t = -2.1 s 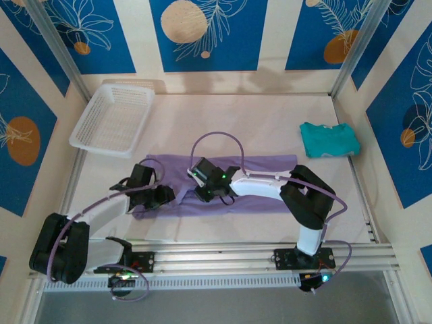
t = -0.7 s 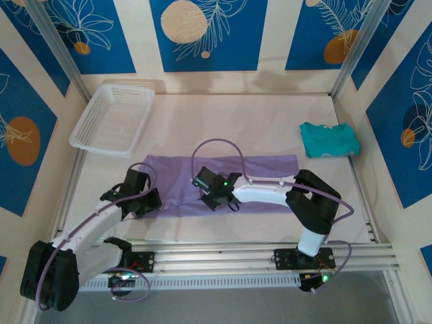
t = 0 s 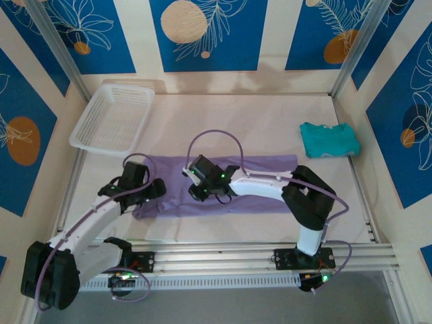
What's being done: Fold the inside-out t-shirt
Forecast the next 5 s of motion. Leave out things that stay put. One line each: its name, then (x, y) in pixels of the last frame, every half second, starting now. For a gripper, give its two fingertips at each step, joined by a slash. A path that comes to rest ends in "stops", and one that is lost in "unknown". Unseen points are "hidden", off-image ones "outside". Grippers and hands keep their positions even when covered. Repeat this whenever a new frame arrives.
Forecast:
purple t-shirt: (216, 186) (216, 186) (216, 186) (217, 186) (218, 185) (207, 182) (181, 172) (184, 172) stops
robot's left gripper: (143, 194)/(161, 188) (138, 182)/(161, 177) (143, 185)/(165, 181) (161, 184)/(176, 180) (173, 183)/(174, 183) (157, 172)/(157, 172) (124, 142)/(124, 142) (191, 152)/(197, 156) (169, 165)/(188, 168) (186, 182)/(202, 181) (220, 187)/(233, 194)
robot's right gripper: (193, 192)/(197, 188) (195, 196)/(200, 192) (198, 194)/(203, 191) (201, 192)/(205, 188) (202, 191)/(206, 188) (220, 179)/(231, 173) (233, 173)/(245, 169) (250, 169)/(262, 167) (238, 173)/(250, 172) (224, 159)/(235, 160) (245, 157)/(256, 159)

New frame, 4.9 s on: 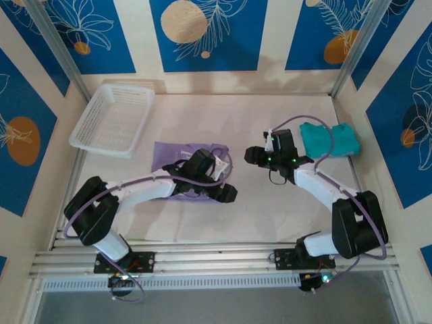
purple t-shirt: (187, 172) (187, 172) (187, 172) (188, 172) (190, 173) (190, 173) (192, 173) (195, 173) (196, 174) (201, 178) (206, 182)
robot's left gripper: (223, 190)/(235, 196) (180, 165)/(195, 165) (173, 173)/(189, 171) (163, 176)/(180, 173) (160, 175)/(178, 172) (160, 173)/(178, 170) (160, 173)/(178, 170) (163, 164)/(181, 161) (173, 149)/(190, 148) (168, 175)/(186, 175) (183, 194)/(202, 196)
robot's right gripper: (247, 154)/(258, 156) (220, 179)/(230, 179) (219, 183)/(221, 183) (228, 190)/(229, 190) (230, 191)/(237, 192) (215, 159)/(222, 159) (236, 155)/(239, 155) (235, 162)/(242, 162) (215, 193)/(222, 193) (236, 173)/(243, 175) (236, 155)/(243, 156)

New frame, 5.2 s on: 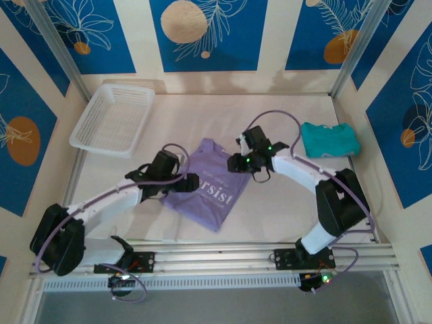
purple t-shirt: (208, 184) (212, 183) (216, 183) (216, 183) (216, 183) (216, 183) (217, 176) (218, 140) (216, 109) (213, 161) (211, 156)
robot's left gripper: (177, 182)/(196, 182) (180, 198)/(197, 199) (176, 173)/(195, 172) (182, 155)/(198, 153) (192, 159)/(201, 158) (195, 159)/(199, 158) (196, 156)/(197, 156) (194, 108)/(194, 108) (192, 113)/(192, 113) (190, 160)/(190, 160) (190, 141)/(190, 141)
robot's right gripper: (230, 167)/(238, 167) (227, 178)/(235, 179) (234, 150)/(248, 151) (234, 153)/(248, 155) (234, 156)/(244, 157) (234, 155)/(238, 156) (238, 151)/(239, 152) (242, 103)/(243, 104) (241, 108)/(242, 108) (241, 167)/(241, 167) (239, 148)/(240, 148)

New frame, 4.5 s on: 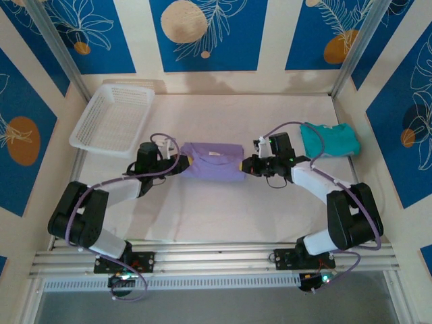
purple t-shirt: (213, 161) (211, 156) (210, 151) (210, 149) (210, 149) (210, 149) (211, 150) (215, 150) (239, 144) (283, 136) (308, 130)
robot's left gripper: (190, 160)/(190, 160) (190, 141)/(190, 141) (191, 137)/(191, 137) (180, 140)/(190, 137) (179, 147)/(186, 145) (183, 149)/(187, 149) (184, 150)/(188, 150) (184, 151)/(189, 150) (171, 146)/(182, 143) (171, 153)/(182, 150) (172, 156)/(183, 153)
robot's right gripper: (241, 167)/(241, 167) (239, 148)/(240, 148) (237, 141)/(240, 142) (240, 145)/(249, 146) (234, 150)/(245, 153) (230, 148)/(240, 152) (229, 151)/(240, 155) (231, 153)/(232, 154) (258, 136)/(260, 136) (299, 127)/(301, 127) (320, 121)/(322, 120)

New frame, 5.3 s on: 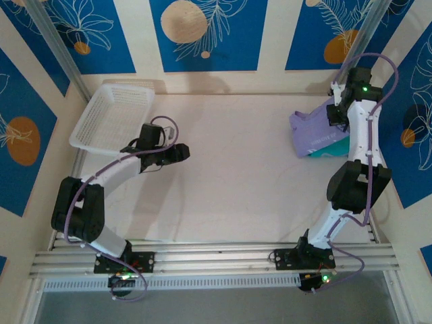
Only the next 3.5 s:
purple t-shirt: (319, 129) (322, 129) (326, 132) (331, 135) stops
robot's left gripper: (177, 157)/(189, 153) (181, 160)/(192, 157) (181, 159)/(193, 156) (180, 159)/(192, 156) (142, 153)/(166, 151) (126, 154)/(151, 155) stops
robot's right gripper: (337, 119)/(339, 119) (350, 114)/(351, 113) (352, 122)/(358, 121) (336, 117)/(352, 114) (269, 139)/(294, 135) (265, 154)/(288, 151) (275, 152)/(297, 152) (274, 151)/(296, 151)

